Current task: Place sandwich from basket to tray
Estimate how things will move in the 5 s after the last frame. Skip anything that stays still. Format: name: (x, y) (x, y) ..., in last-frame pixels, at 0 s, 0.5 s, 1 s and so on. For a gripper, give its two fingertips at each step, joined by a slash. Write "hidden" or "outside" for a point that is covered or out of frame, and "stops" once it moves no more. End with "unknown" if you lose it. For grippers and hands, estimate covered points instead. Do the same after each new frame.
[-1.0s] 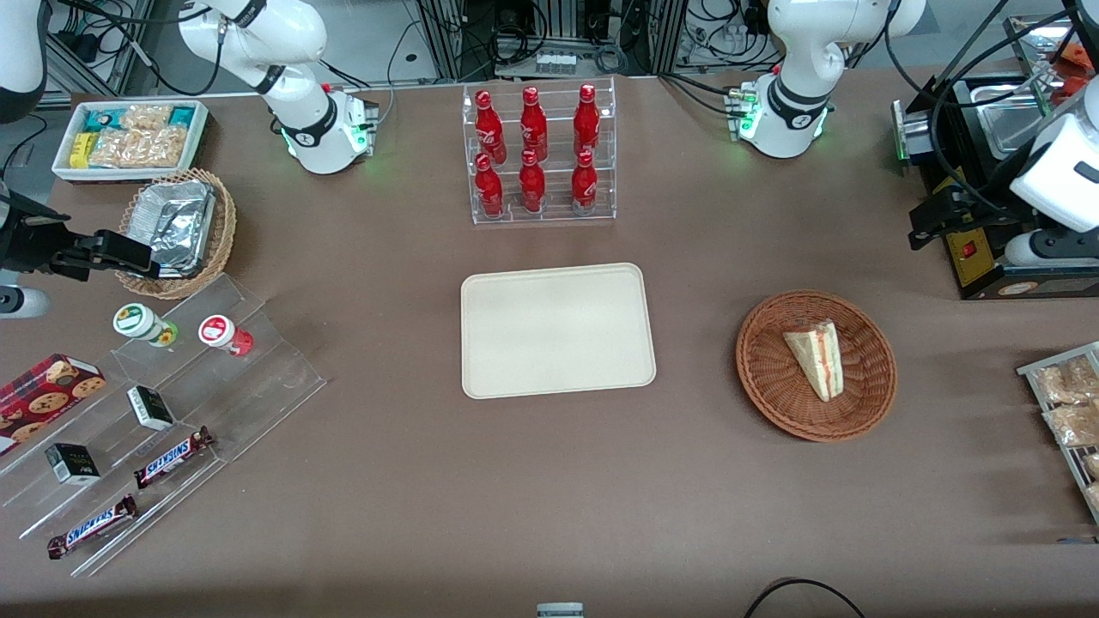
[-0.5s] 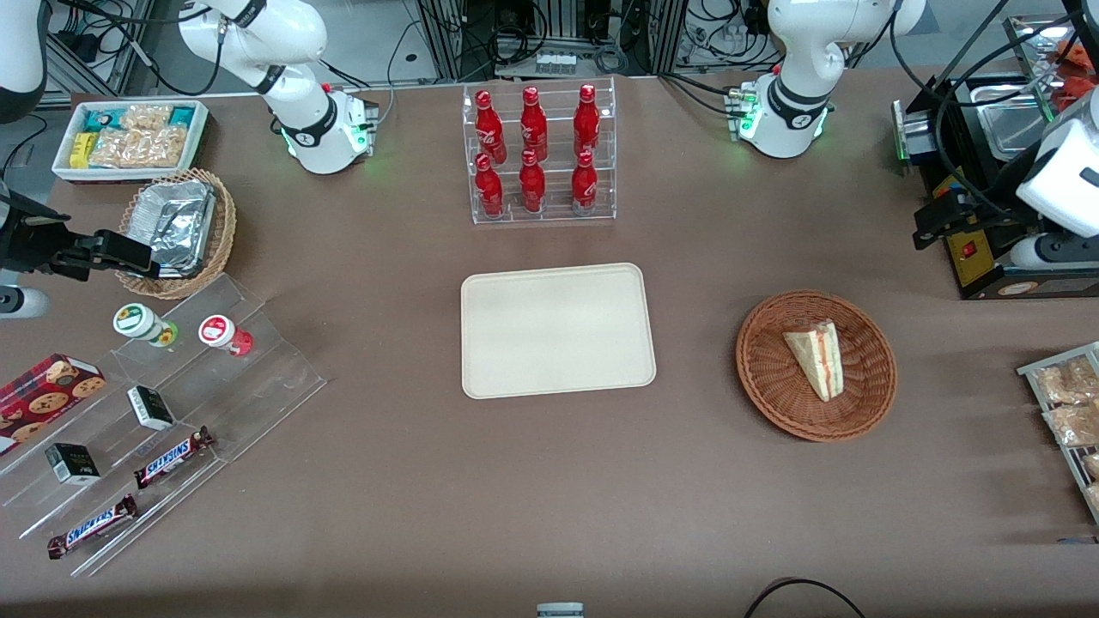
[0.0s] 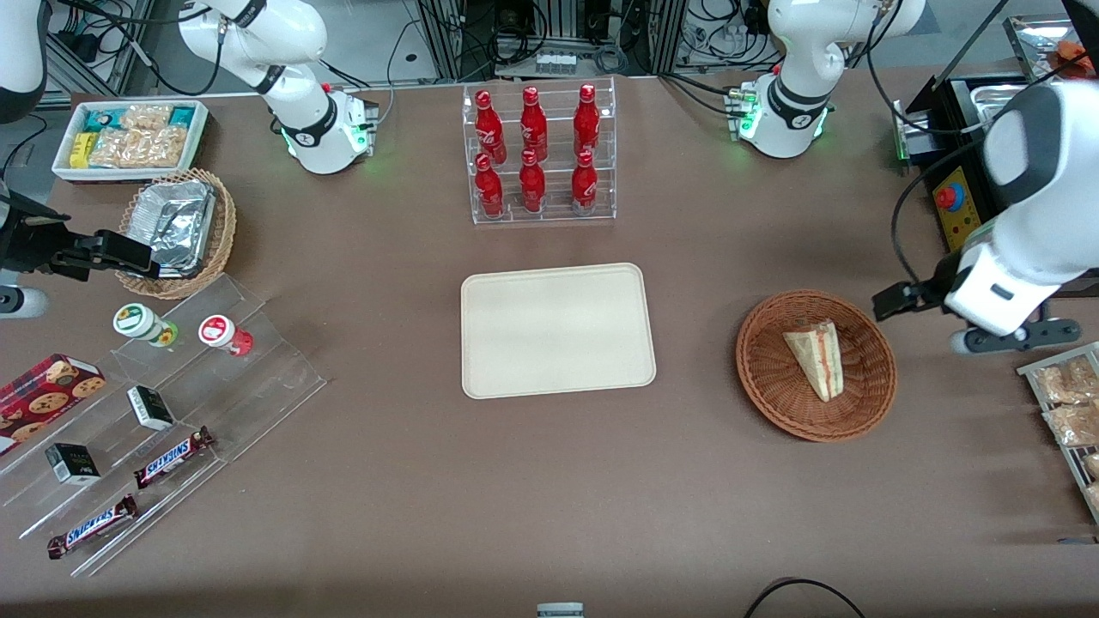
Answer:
triangular sandwich: (817, 357) (817, 357) (817, 357) (817, 357) (817, 361) (822, 357) (783, 341) (666, 332) (587, 331) (555, 330) (551, 328)
gripper: (881, 314)/(942, 306) (830, 344)/(877, 327) (813, 340)/(856, 322) (802, 345)/(843, 328) (799, 347)/(831, 335) (817, 342)/(831, 337) (805, 315)/(815, 312) (664, 293)/(674, 291) (576, 311)/(585, 309) (547, 310)/(555, 309) (547, 311)/(557, 310)

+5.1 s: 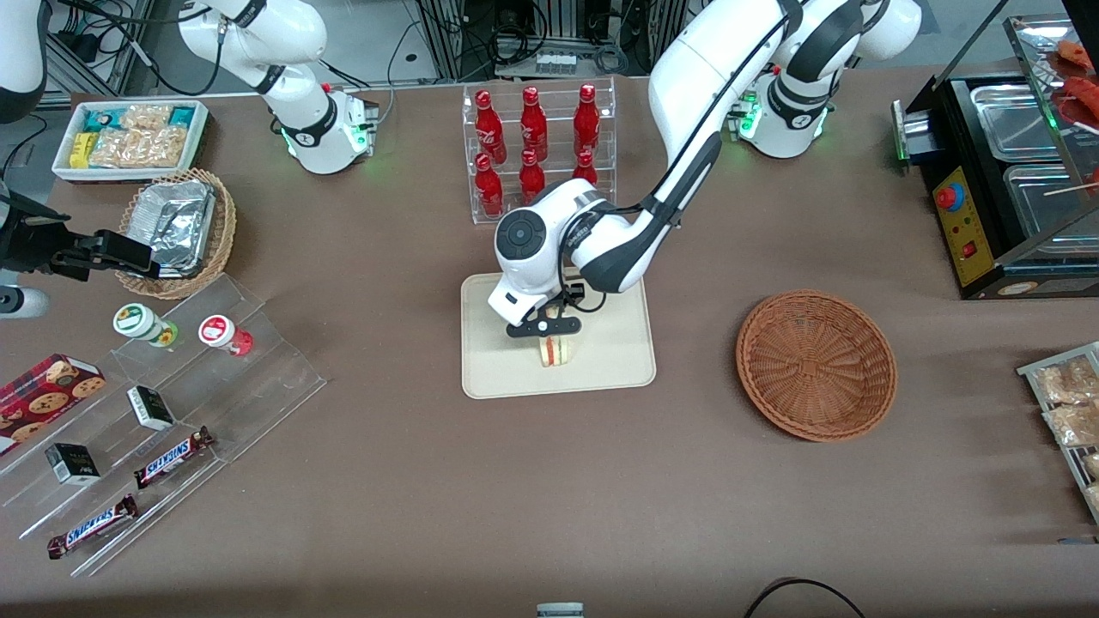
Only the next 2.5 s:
gripper: (542, 311)/(561, 309) (536, 315)/(584, 307) (624, 298)/(682, 283) (733, 271)/(801, 260) (871, 256)/(942, 253) (914, 256)/(985, 256)

